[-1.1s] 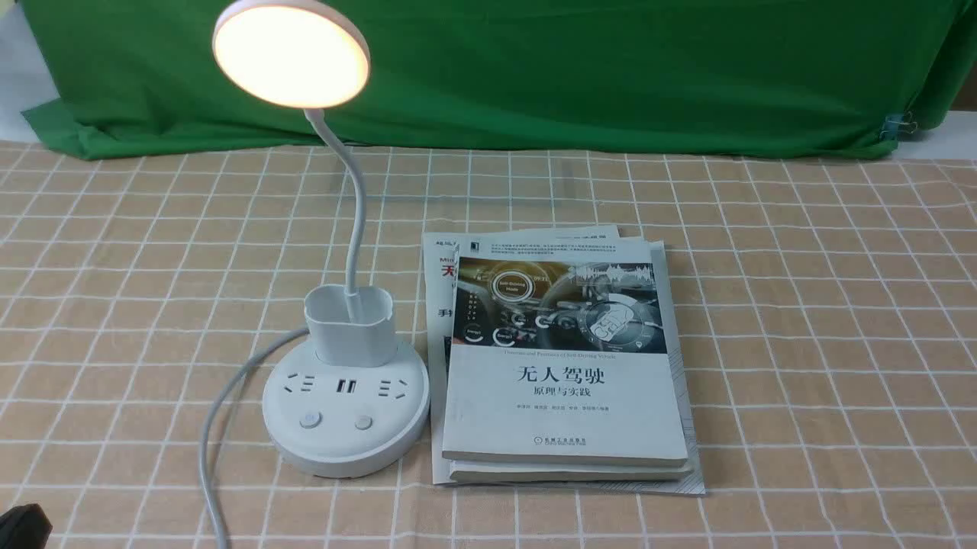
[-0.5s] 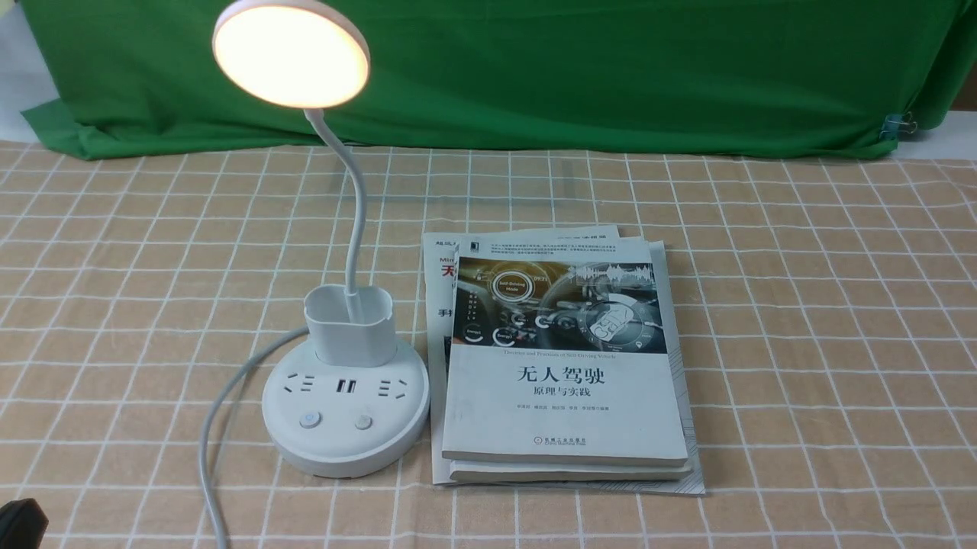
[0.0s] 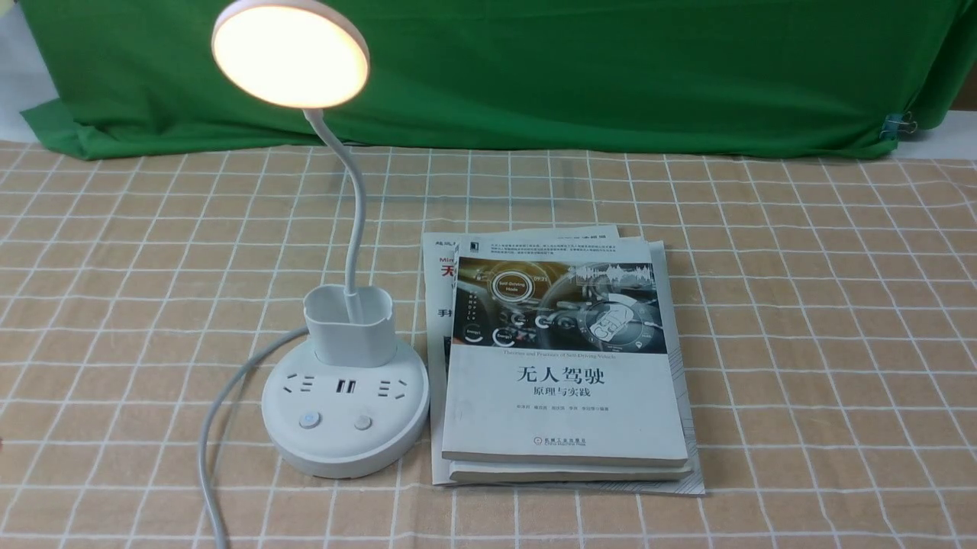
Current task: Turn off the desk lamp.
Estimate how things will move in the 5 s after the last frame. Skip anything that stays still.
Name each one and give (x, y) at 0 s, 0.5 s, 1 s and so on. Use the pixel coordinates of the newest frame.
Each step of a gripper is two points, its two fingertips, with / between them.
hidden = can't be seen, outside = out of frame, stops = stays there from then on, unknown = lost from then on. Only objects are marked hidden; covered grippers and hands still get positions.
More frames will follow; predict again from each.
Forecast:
robot's left gripper: outside (85, 473)/(85, 473) (290, 438)/(290, 438) (368, 431)/(368, 431) (374, 432)/(374, 432) (376, 431)/(376, 431) (376, 399)/(376, 399) (373, 429)/(373, 429) (337, 403)/(337, 403) (222, 411)/(222, 411) (198, 487)/(198, 487)

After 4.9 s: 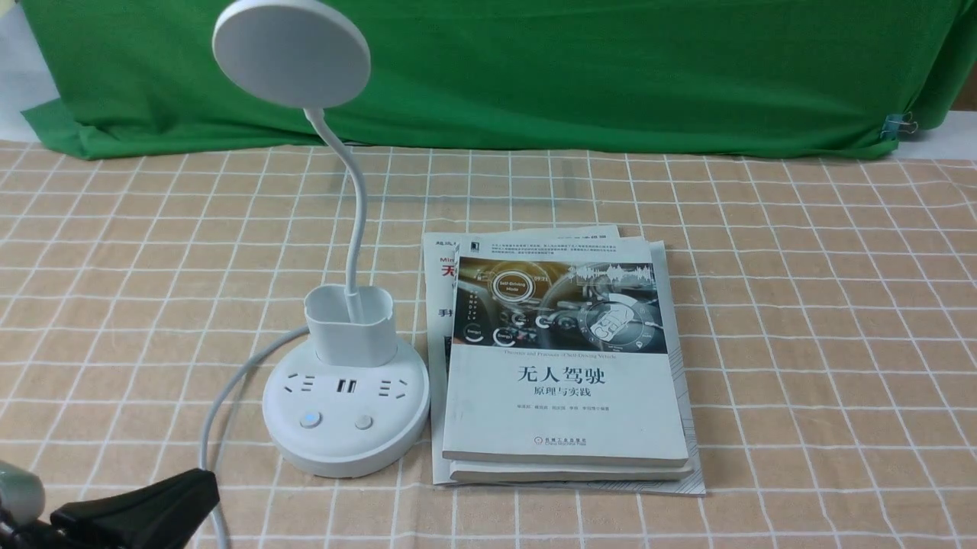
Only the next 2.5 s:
robot's left gripper: (199, 498)/(199, 498) (99, 456)/(99, 456) (12, 512)/(12, 512) (25, 530)/(25, 530) stops

